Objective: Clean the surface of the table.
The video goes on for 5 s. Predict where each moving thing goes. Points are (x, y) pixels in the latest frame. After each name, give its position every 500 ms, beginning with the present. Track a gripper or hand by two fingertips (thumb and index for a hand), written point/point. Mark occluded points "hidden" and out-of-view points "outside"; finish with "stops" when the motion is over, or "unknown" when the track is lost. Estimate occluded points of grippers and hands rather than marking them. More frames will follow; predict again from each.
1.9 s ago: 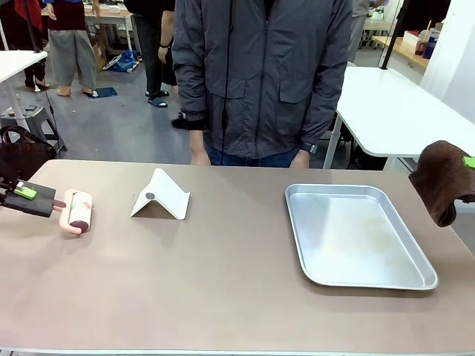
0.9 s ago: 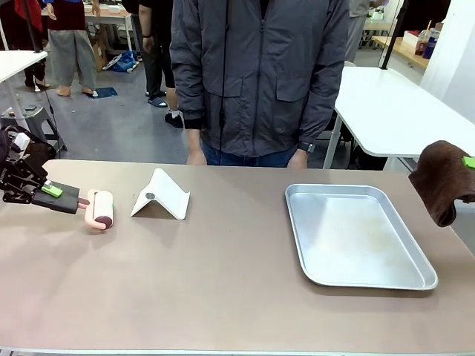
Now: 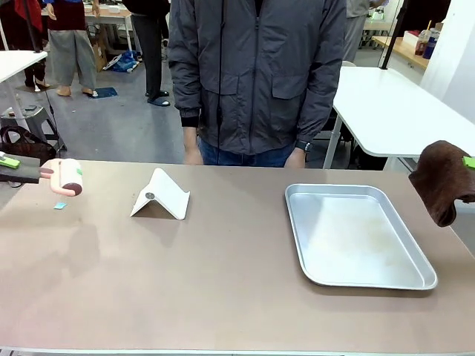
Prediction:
pink lint roller with black handle: (42, 174) (21, 175) (6, 180) (6, 181) (11, 184) (26, 196) (28, 200) (30, 204) (37, 206) (51, 204) (59, 205)
blue paper scrap: (60, 205) (60, 205) (60, 205) (60, 205) (60, 205) (60, 205) hidden hidden hidden hidden (94, 192)
green paper scrap: (79, 171) (59, 170) (45, 175) (45, 176) (48, 180) (61, 192) (64, 198) (67, 204) (68, 207) hidden hidden
robot's left gripper: (15, 166)/(14, 173) outside outside outside outside outside (1, 196)/outside (5, 199)/(3, 206) (10, 199)/(9, 207) (29, 199)/(28, 206) (38, 202)/(37, 209)

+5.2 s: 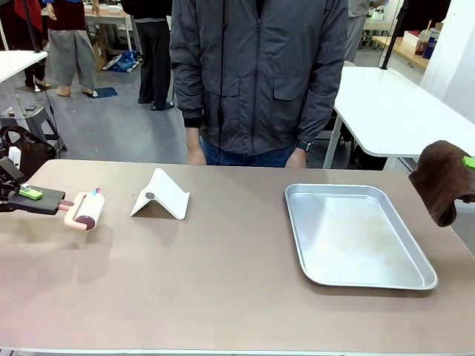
pink lint roller with black handle: (62, 205) (46, 192) (18, 174) (1, 163) (2, 165) (3, 166) (3, 165) (10, 147) (55, 138) (82, 142) (106, 156)
brown cloth: (443, 180) (443, 180) (443, 180) (443, 180) (443, 180) (443, 180) (443, 180) (399, 169) (315, 177) (274, 202) (275, 206)
blue paper scrap: (94, 192) (68, 176) (26, 154) hidden hidden (9, 147) (9, 146) (43, 126) (95, 123) (125, 128) (151, 143)
pink paper scrap: (99, 190) (74, 174) (32, 151) (4, 138) (11, 141) (15, 143) (15, 142) (50, 123) (102, 121) (133, 128) (158, 143)
robot's left gripper: (39, 199)/(38, 206) (19, 178)/(19, 186) outside outside outside outside outside outside (22, 121)/(23, 131) (48, 127)/(48, 137) (71, 137)/(69, 147)
robot's right gripper: (461, 166)/(464, 163) (461, 166)/(464, 163) (461, 166)/(464, 163) (461, 166)/(464, 163) (461, 166)/(464, 163) (461, 166)/(464, 163) (461, 166)/(464, 163) (404, 154)/(406, 152) (317, 164)/(318, 162) (277, 191)/(277, 189) (276, 193)/(277, 191)

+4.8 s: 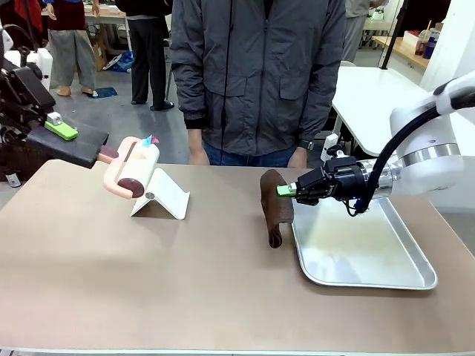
pink lint roller with black handle: (102, 154) (112, 159) (146, 169) (173, 177) (181, 183) (183, 187) (180, 186) (176, 183) (171, 182) (169, 180) (167, 183)
brown cloth: (276, 206) (273, 205) (260, 204) (252, 206) (250, 207) stops
blue paper scrap: (147, 141) (156, 147) (180, 161) (201, 170) (206, 178) (205, 184) (202, 182) (197, 178) (194, 178) stops
pink paper scrap: (154, 140) (163, 147) hidden hidden hidden hidden hidden hidden hidden hidden hidden
robot's left gripper: (73, 138)/(71, 148) (82, 141)/(79, 150) (136, 151)/(129, 157) (164, 159)/(157, 163) (174, 167)/(166, 171) (178, 175)/(171, 178) (173, 173)/(166, 176) (170, 169)/(164, 173) (162, 168)/(157, 172) (162, 167)/(157, 171) (160, 171)/(155, 176)
robot's right gripper: (277, 194)/(277, 193) (275, 193)/(275, 192) (258, 192)/(258, 190) (251, 196)/(251, 194) (249, 196)/(248, 194) stops

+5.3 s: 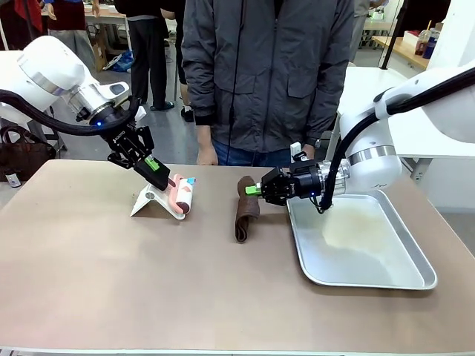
brown cloth: (247, 208) (248, 208) (248, 209) (250, 214) (254, 217) (257, 218) stops
hand on the left: (217, 164)/(212, 172) (216, 164)/(210, 171) (214, 163)/(209, 171) (213, 163)/(208, 171) (212, 163)/(207, 171) (211, 163)/(206, 171) (211, 163)/(206, 171) (208, 164)/(202, 173) (202, 165)/(196, 173) (199, 166)/(193, 174) (198, 166)/(192, 175)
hand on the right: (295, 163)/(300, 171) (295, 163)/(299, 171) (294, 163)/(298, 171) (292, 163)/(297, 171) (291, 163)/(295, 171) (290, 164)/(295, 172) (289, 165)/(294, 173) (288, 165)/(293, 173) (283, 166)/(289, 174) (280, 167)/(286, 175) (278, 167)/(284, 175)
robot's left gripper: (158, 171)/(152, 175) (157, 171)/(151, 176) (160, 169)/(148, 178) (160, 169)/(145, 179) (150, 158)/(127, 174) (120, 149)/(96, 167) (86, 139)/(65, 167) (51, 144)/(51, 184) (65, 151)/(73, 186) (61, 149)/(70, 185) (61, 149)/(70, 185)
robot's right gripper: (247, 195)/(246, 193) (246, 194)/(245, 192) (250, 199)/(247, 191) (254, 205)/(249, 191) (261, 212)/(249, 193) (273, 196)/(253, 182) (283, 186)/(270, 162) (338, 187)/(342, 156) (366, 172)/(380, 137) (364, 175)/(378, 140) (365, 175)/(378, 140)

